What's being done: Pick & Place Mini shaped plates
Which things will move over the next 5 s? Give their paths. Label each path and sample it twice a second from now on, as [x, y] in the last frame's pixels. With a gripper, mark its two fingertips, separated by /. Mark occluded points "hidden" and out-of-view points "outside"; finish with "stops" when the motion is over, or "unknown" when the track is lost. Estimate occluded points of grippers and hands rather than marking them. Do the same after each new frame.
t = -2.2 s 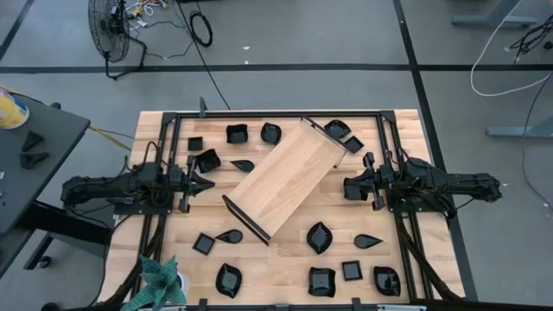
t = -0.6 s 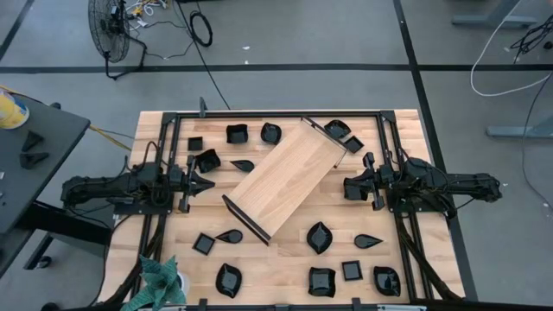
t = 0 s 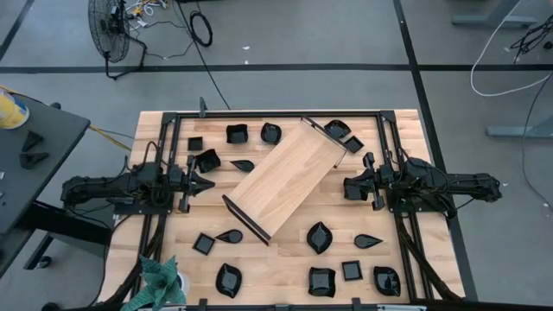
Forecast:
robot's left gripper: [215, 184]/[215, 186] [215, 184]/[215, 186] [215, 184]/[215, 186] [215, 184]/[215, 186] [215, 184]/[215, 186] [215, 184]/[215, 186] [215, 184]/[215, 186] [215, 184]/[215, 186] [215, 184]/[215, 186] [215, 184]/[215, 186] [203, 176]/[202, 177]
robot's right gripper: [347, 181]/[347, 181] [347, 181]/[347, 181] [347, 181]/[347, 181] [347, 181]/[347, 181] [347, 181]/[347, 181] [347, 181]/[347, 181] [347, 181]/[347, 181] [347, 181]/[347, 181] [367, 168]/[366, 168] [379, 156]/[378, 156] [387, 148]/[387, 148]

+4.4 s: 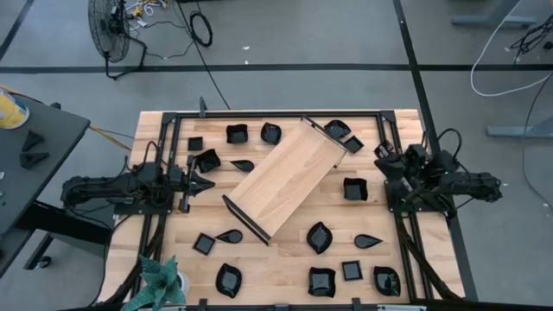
robot's left gripper: [215, 184]/[215, 186] [208, 177]/[207, 179] [167, 167]/[167, 169] [124, 163]/[124, 165] [102, 164]/[101, 165] [95, 162]/[95, 164] stops
robot's right gripper: [377, 161]/[377, 160] [384, 150]/[384, 150] [393, 145]/[393, 145] [400, 142]/[400, 142] [399, 143]/[399, 143] [397, 142]/[397, 142] [400, 133]/[400, 133] [392, 140]/[392, 140] [394, 155]/[394, 155] [387, 160]/[387, 160] [382, 170]/[382, 169]

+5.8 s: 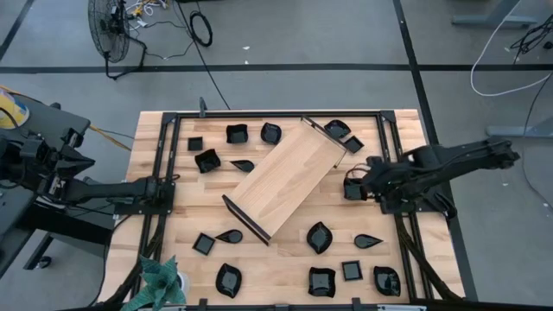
robot's right gripper: [364, 199]/[361, 187] [353, 204]/[351, 193] [351, 203]/[351, 193] [354, 213]/[354, 203] [353, 210]/[353, 200] [350, 208]/[351, 198] [348, 207]/[349, 197] [350, 204]/[351, 198] [350, 203]/[350, 202] stops

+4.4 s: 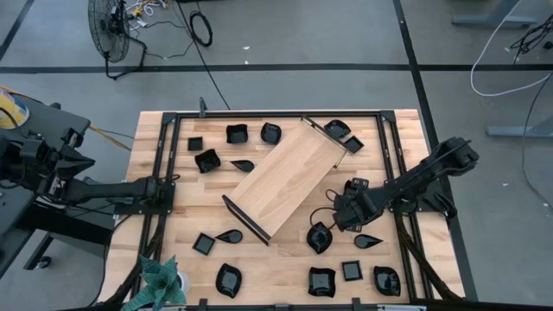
black wavy square plate: [355, 191] [351, 190] [340, 177] [329, 164] [318, 150] [316, 147] stops
robot's right gripper: [348, 204]/[348, 204] [346, 203]/[346, 203] [343, 198]/[343, 198] [335, 176]/[335, 176] [325, 163]/[325, 163] [322, 157]/[322, 157] [324, 156]/[324, 156] [322, 155]/[322, 155] [321, 157]/[321, 156] [322, 154]/[320, 153] [323, 155]/[318, 152]

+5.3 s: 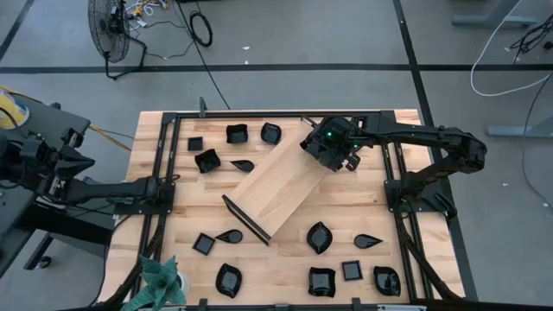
robot's right gripper: [324, 156]/[318, 150] [333, 153]/[326, 145] [347, 132]/[346, 121] [357, 115]/[362, 105] [366, 108]/[375, 101] [368, 117]/[377, 112] [369, 122]/[378, 118] [369, 123]/[379, 119] [364, 121]/[373, 118] [353, 127]/[362, 127] [349, 127]/[356, 130]

